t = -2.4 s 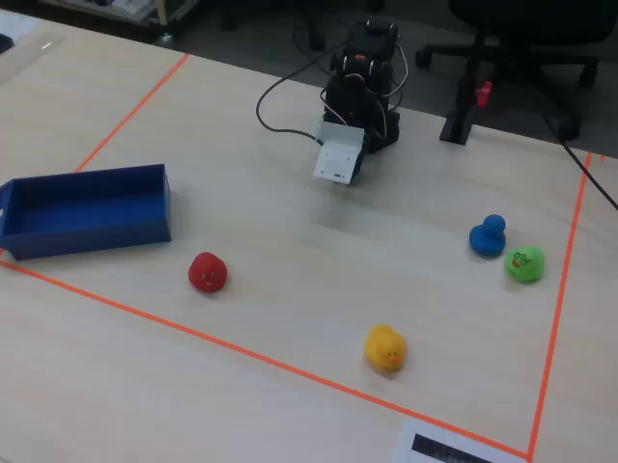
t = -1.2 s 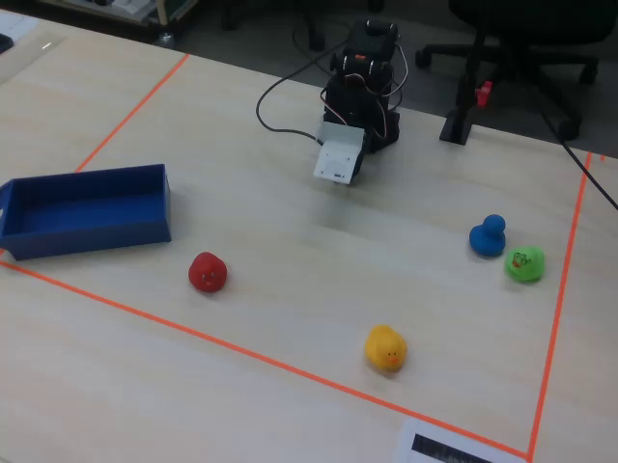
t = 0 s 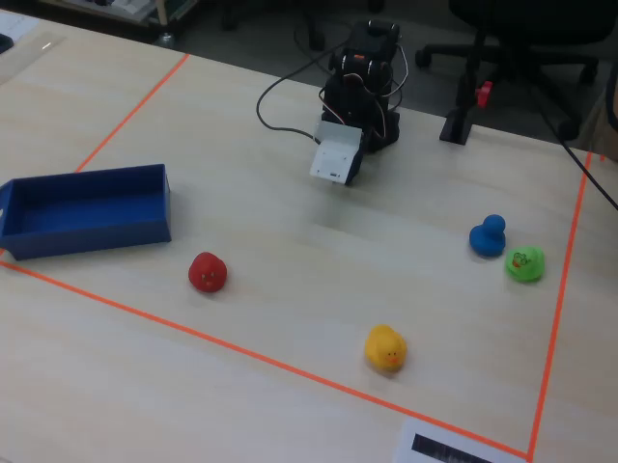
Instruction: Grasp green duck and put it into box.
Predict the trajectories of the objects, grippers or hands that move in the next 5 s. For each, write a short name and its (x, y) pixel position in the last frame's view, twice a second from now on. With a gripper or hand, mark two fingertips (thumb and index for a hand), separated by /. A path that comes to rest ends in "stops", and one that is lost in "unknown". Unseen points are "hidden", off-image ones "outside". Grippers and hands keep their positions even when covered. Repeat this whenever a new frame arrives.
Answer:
gripper: (336, 184)/(341, 185) (336, 183)/(345, 186) (357, 166)/(388, 168) (438, 191)/(482, 186) (480, 227)/(531, 223) (510, 226)/(560, 222) (513, 252)/(562, 249) (503, 274)/(552, 272) (501, 281)/(547, 279) (497, 273)/(537, 273) (497, 276)/(524, 275)

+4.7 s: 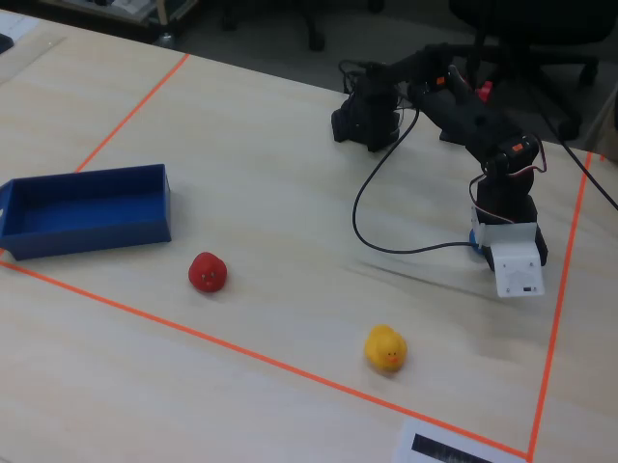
green rubber duck: hidden (521, 264) (480, 260) (308, 165) (156, 99) (110, 156) (91, 181) (95, 206) (94, 216) stops
human hand on the right: outside outside outside outside outside outside (591, 234)/(603, 258) (575, 246)/(585, 277) (594, 223)/(604, 252) outside outside
gripper: (497, 273)/(536, 272) (498, 280)/(508, 280) (473, 270)/(482, 270) (300, 181)/(307, 182) (152, 111)/(154, 114) (106, 162)/(107, 166) (88, 184)/(88, 188) (91, 208)/(93, 213) (94, 207)/(104, 229) (75, 128)/(80, 138) (265, 136)/(265, 136)

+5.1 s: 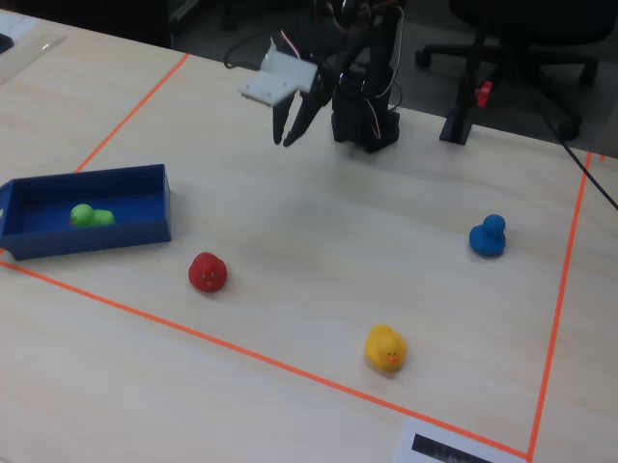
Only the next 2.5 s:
human hand on the left: outside (14, 23)/(12, 12) (17, 45)/(13, 34) outside outside outside
gripper: (277, 145)/(277, 145) (312, 191)/(312, 191) (332, 187)/(332, 187) (337, 184)/(337, 184) stops

